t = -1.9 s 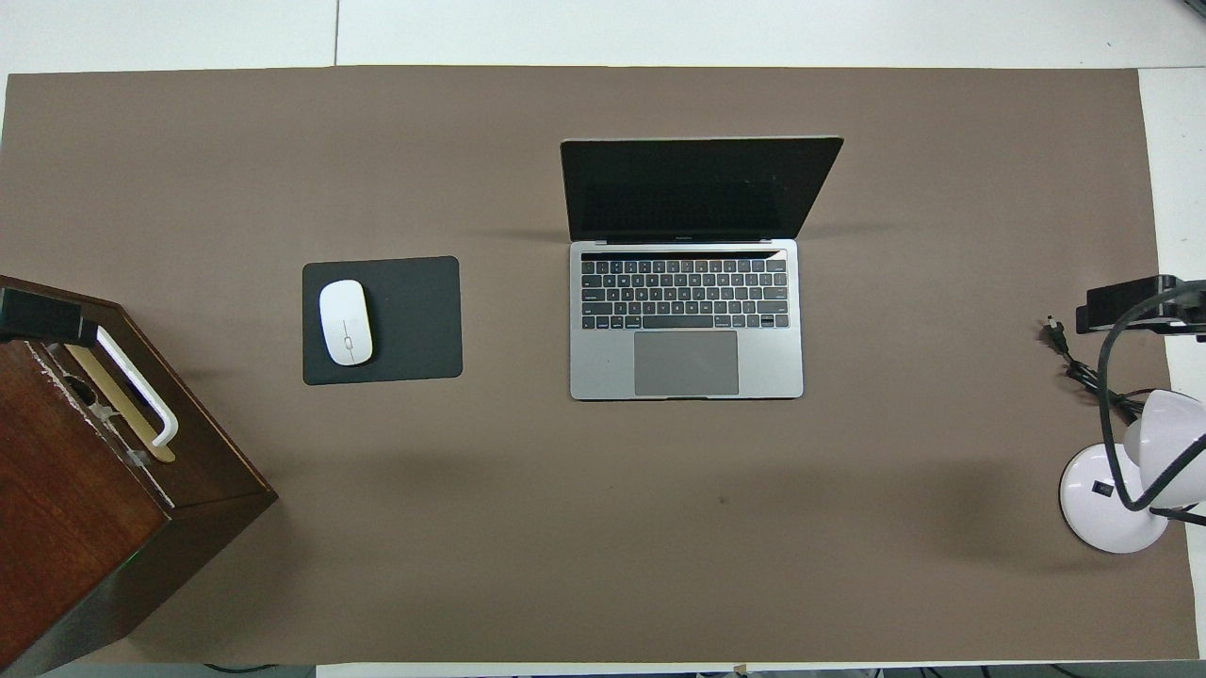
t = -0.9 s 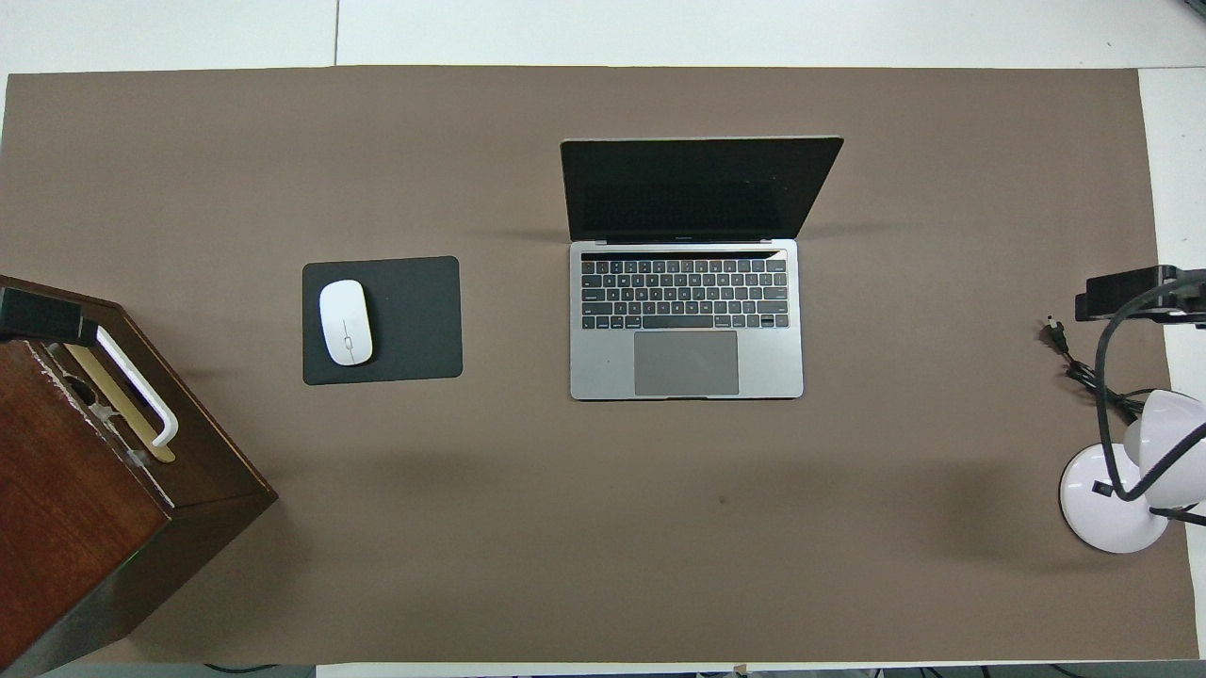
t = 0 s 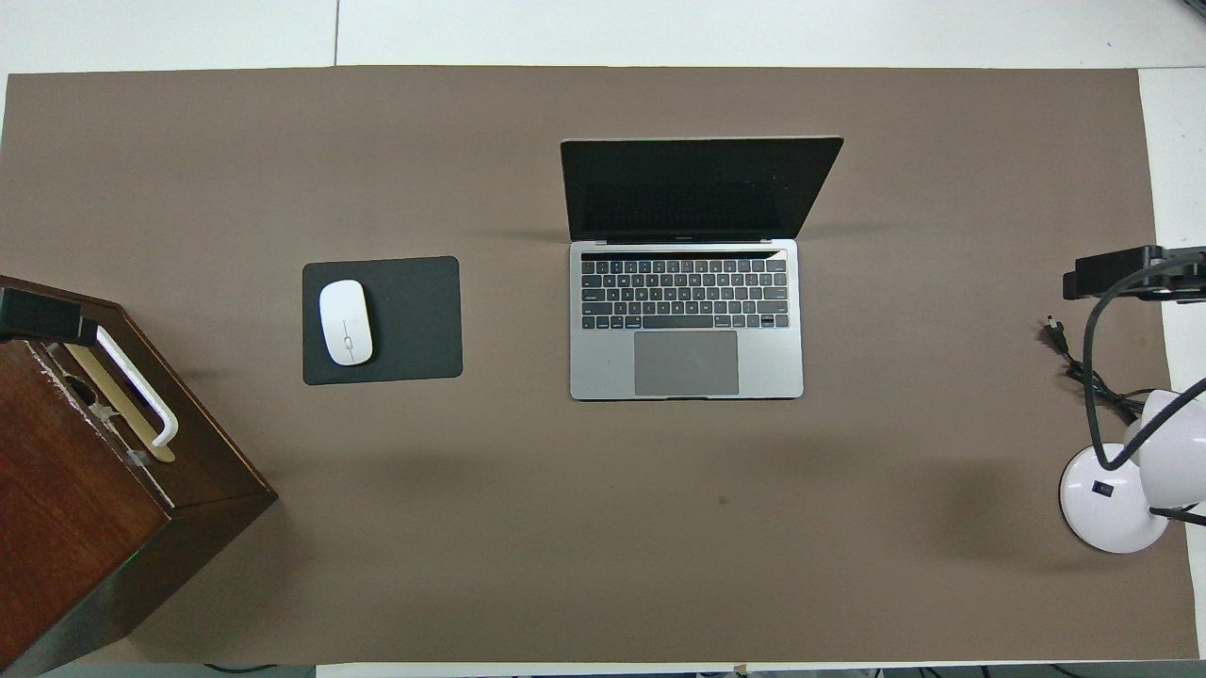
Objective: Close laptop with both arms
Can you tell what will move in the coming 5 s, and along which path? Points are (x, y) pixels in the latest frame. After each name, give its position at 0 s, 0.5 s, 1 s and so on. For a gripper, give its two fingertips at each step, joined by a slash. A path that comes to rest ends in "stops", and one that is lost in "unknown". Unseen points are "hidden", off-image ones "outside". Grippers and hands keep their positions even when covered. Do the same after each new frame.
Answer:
robot's left gripper: (81, 332)/outside (81, 332)/outside (67, 332)/(9, 333) (40, 326)/(39, 326) (53, 310)/(52, 310) (130, 305)/(129, 305) (214, 309)/(213, 309) (318, 317)/(317, 317) (400, 325)/(400, 325) (484, 324)/(483, 324) (538, 335)/(538, 335)
robot's right gripper: (1178, 288)/(1072, 286) outside/(1121, 278) outside/(1121, 192) (1173, 78)/(1076, 84) (1010, 42)/(947, 51) (987, 41)/(985, 41) (898, 60)/(897, 60) (822, 82)/(822, 82) (773, 89)/(772, 89) (751, 92)/(751, 92) (747, 61)/(746, 61)

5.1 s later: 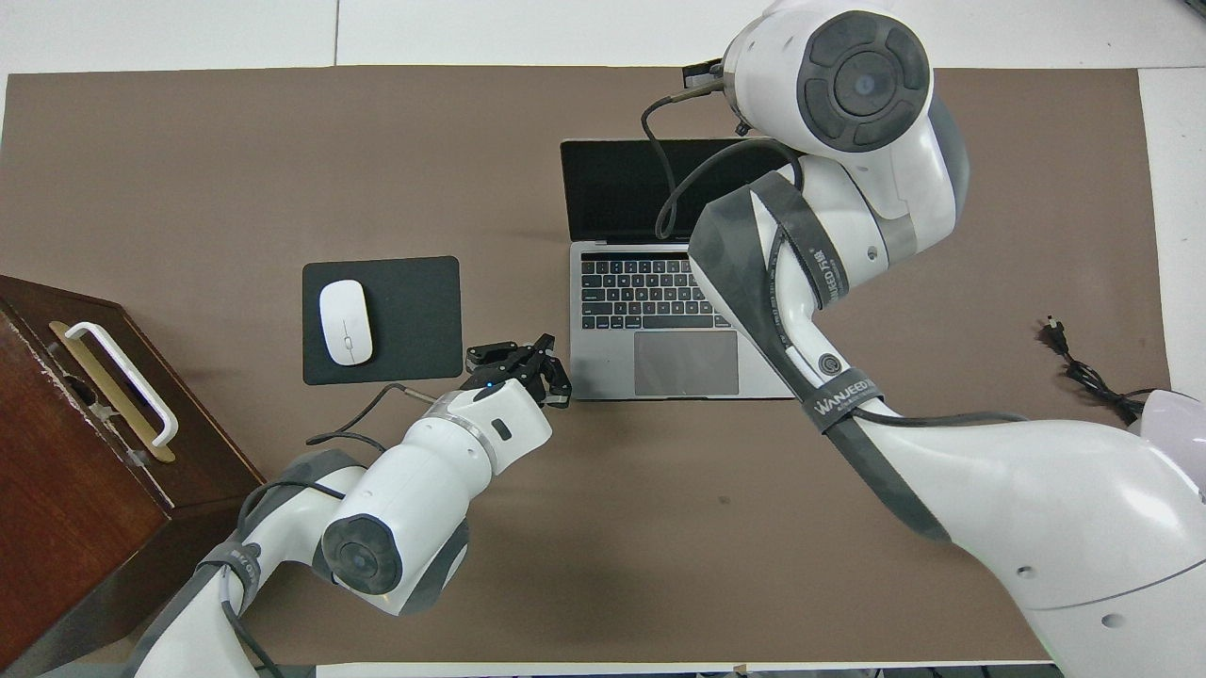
silver laptop: (692, 267) (692, 267) (692, 267) (692, 267) (692, 288) (692, 316) stops
robot's left gripper: (548, 337)/(548, 337) (576, 346)/(575, 346) (585, 353)/(584, 353) stops
robot's right gripper: (737, 64)/(737, 65) (705, 73)/(704, 73) (663, 98)/(662, 98) (662, 124)/(662, 124) (671, 175)/(670, 175) (676, 241)/(675, 241) (668, 299)/(667, 299) (668, 306)/(668, 305) (669, 313)/(669, 313) (669, 314)/(669, 314) (684, 289)/(683, 289)

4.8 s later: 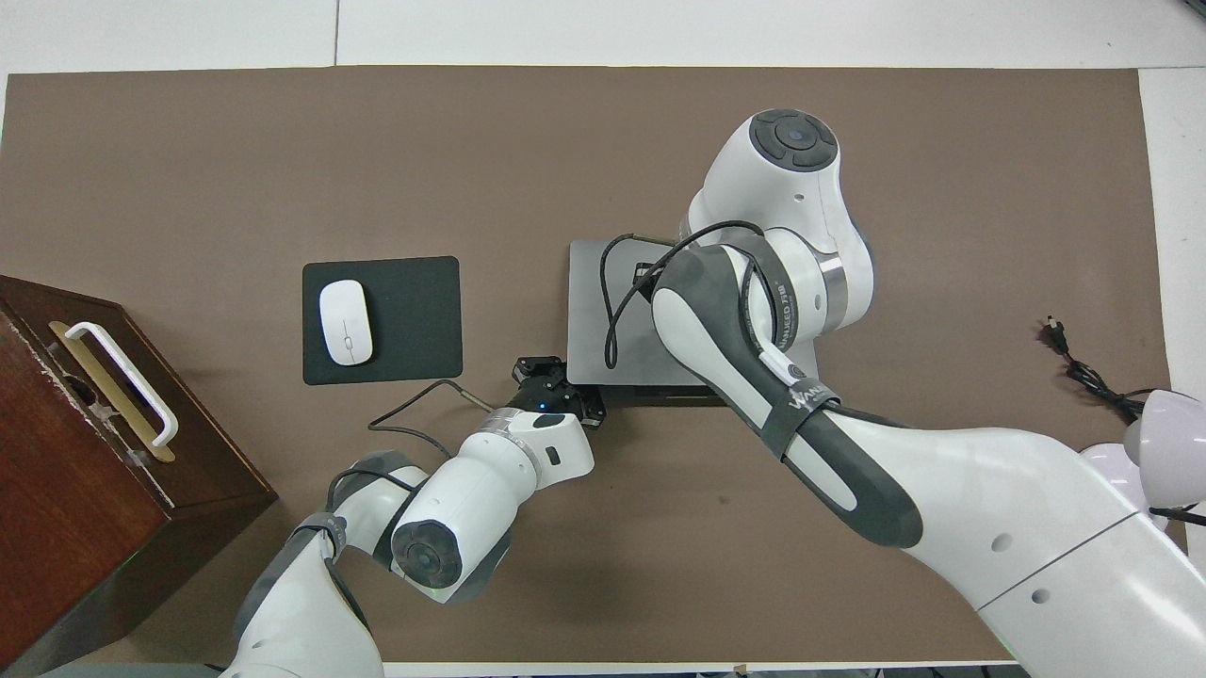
robot's left gripper: (586, 355)/(585, 355) (586, 355)/(585, 355) (582, 353)/(582, 352) (581, 352)/(581, 352) (581, 352)/(580, 352) (570, 362)/(570, 362) (551, 373)/(551, 372) (522, 381)/(521, 381) (478, 366)/(477, 366) (362, 367)/(361, 367) (291, 355)/(246, 350)
robot's right gripper: (671, 311)/(670, 311) (725, 255)/(724, 255) (843, 212)/(837, 212) (956, 204)/(896, 206) (1084, 212)/(988, 212) (1137, 253)/(1036, 249) (1114, 293)/(1013, 292) (1031, 300)/(927, 304) (1053, 277)/(944, 282) (1095, 275)/(978, 285) (1126, 259)/(1008, 272)

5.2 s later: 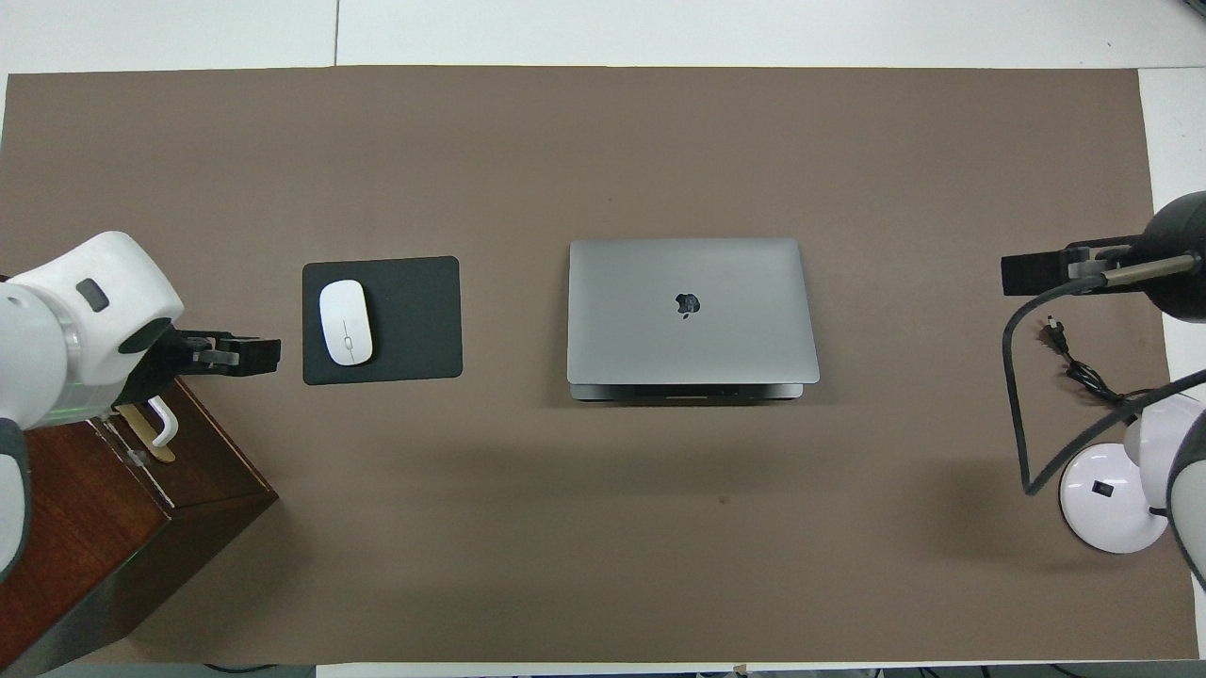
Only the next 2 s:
robot's left gripper: (263, 344)/(190, 339) (167, 337)/(70, 342) (59, 294)/outside (79, 288)/outside (98, 305)/outside
robot's right gripper: (1129, 258)/(1011, 271) (1130, 254)/(1014, 264) (1140, 252)/(1027, 259) (1132, 250)/(1020, 259) (1156, 251)/(1043, 261)

